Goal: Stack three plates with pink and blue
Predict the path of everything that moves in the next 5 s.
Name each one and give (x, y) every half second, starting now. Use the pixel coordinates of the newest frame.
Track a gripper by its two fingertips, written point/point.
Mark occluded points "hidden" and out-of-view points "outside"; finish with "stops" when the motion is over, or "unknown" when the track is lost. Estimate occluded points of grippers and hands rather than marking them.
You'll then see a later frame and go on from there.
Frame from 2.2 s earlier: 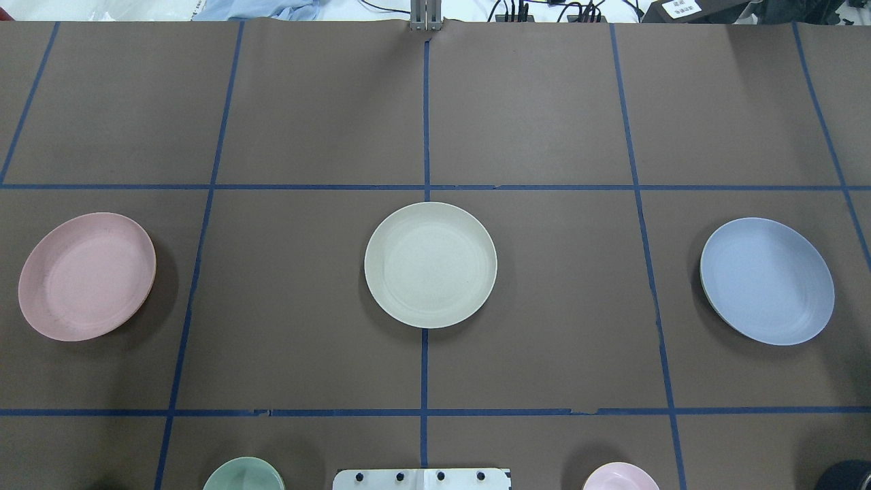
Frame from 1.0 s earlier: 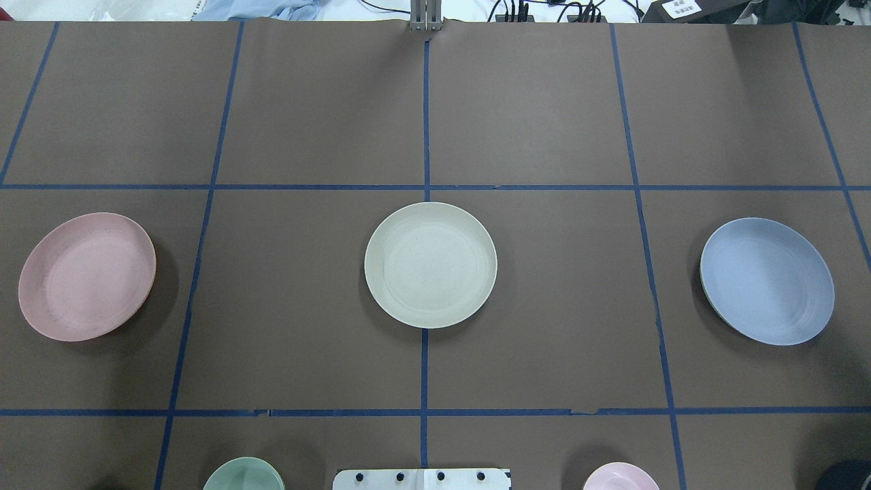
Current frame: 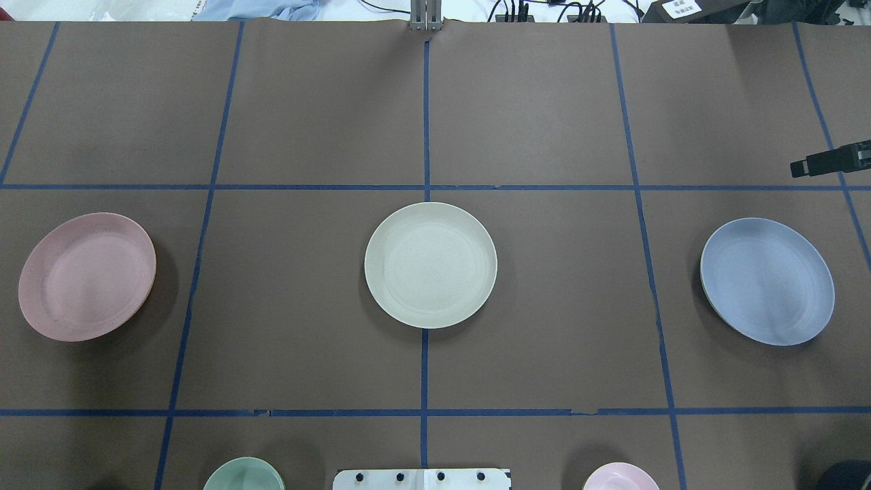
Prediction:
pink plate: (87, 276) (87, 276) (87, 276) (96, 279) (116, 270) (175, 237) (290, 209) (360, 229) (429, 249) (434, 263) (434, 264)
robot's left gripper: outside outside/(16, 233) (31, 249)/(60, 255) (49, 261)/(56, 262) (58, 255)/(60, 255) (100, 207)/(102, 207) (242, 192)/(244, 191) (345, 226)/(347, 225) (364, 240)/(366, 240) (364, 245)/(380, 243) (324, 229)/(370, 228)
robot's right gripper: (792, 170)/(840, 162) (781, 175)/(829, 167) (781, 175)/(829, 168) (782, 176)/(829, 169) (782, 177)/(829, 170) (781, 177)/(829, 170) (781, 178)/(828, 171) (780, 177)/(827, 170) (780, 177)/(827, 170) (780, 177)/(827, 170) (790, 189)/(838, 182)

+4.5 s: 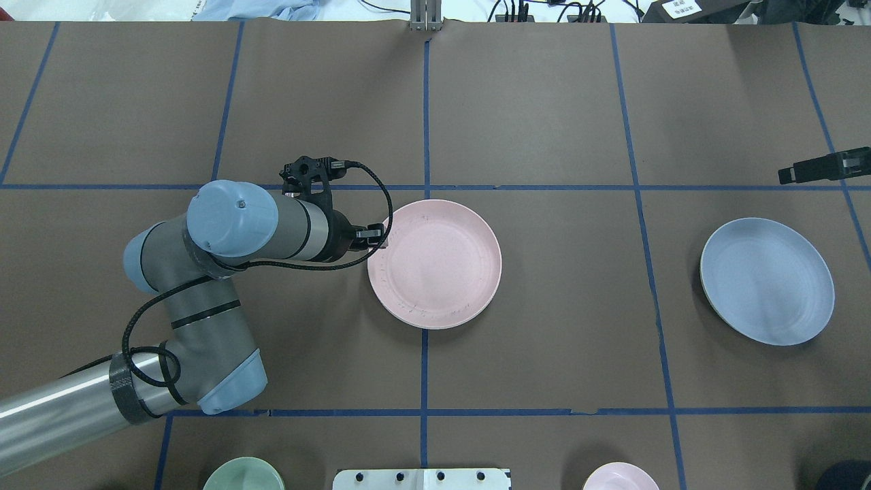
blue plate: (768, 280) (768, 280) (768, 280) (768, 280) (768, 280) (762, 290) (730, 281) (638, 214) (531, 201) (444, 238) (428, 271)
robot's left gripper: (362, 244)/(381, 242) (320, 227)/(367, 226) (209, 172)/(255, 188) (150, 149)/(195, 170) (147, 147)/(193, 169) (147, 148)/(193, 169) (148, 148)/(194, 169) (137, 142)/(182, 164) (3, 89)/(51, 122) outside outside
robot's right gripper: (780, 177)/(827, 170) (792, 191)/(840, 185) (830, 251)/outside (823, 279)/(863, 271) (805, 287)/(835, 281) (808, 285)/(819, 283) (792, 269)/(795, 269) (706, 203)/(708, 203) (587, 186)/(589, 187) (506, 244)/(509, 244) (491, 270)/(495, 271)

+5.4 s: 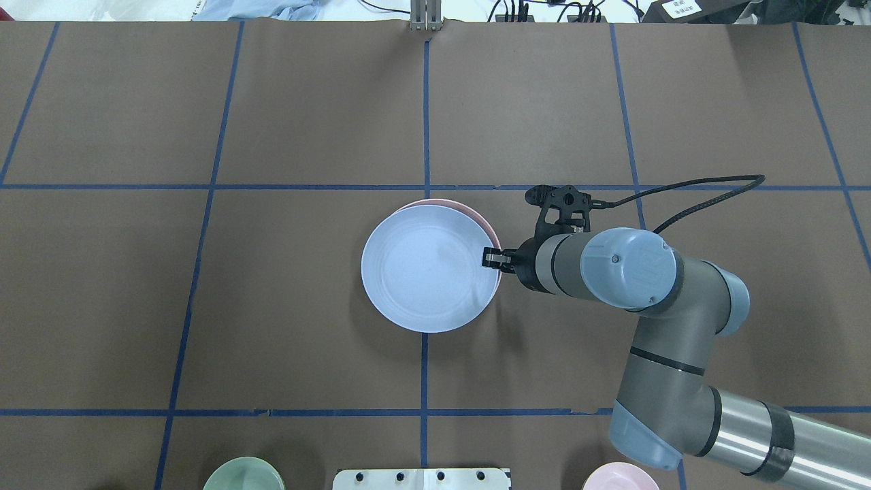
robot's right gripper: (490, 260)/(509, 263) (503, 225)/(548, 232) (592, 158)/(646, 156) (727, 126)/(782, 115) outside outside outside outside outside stops

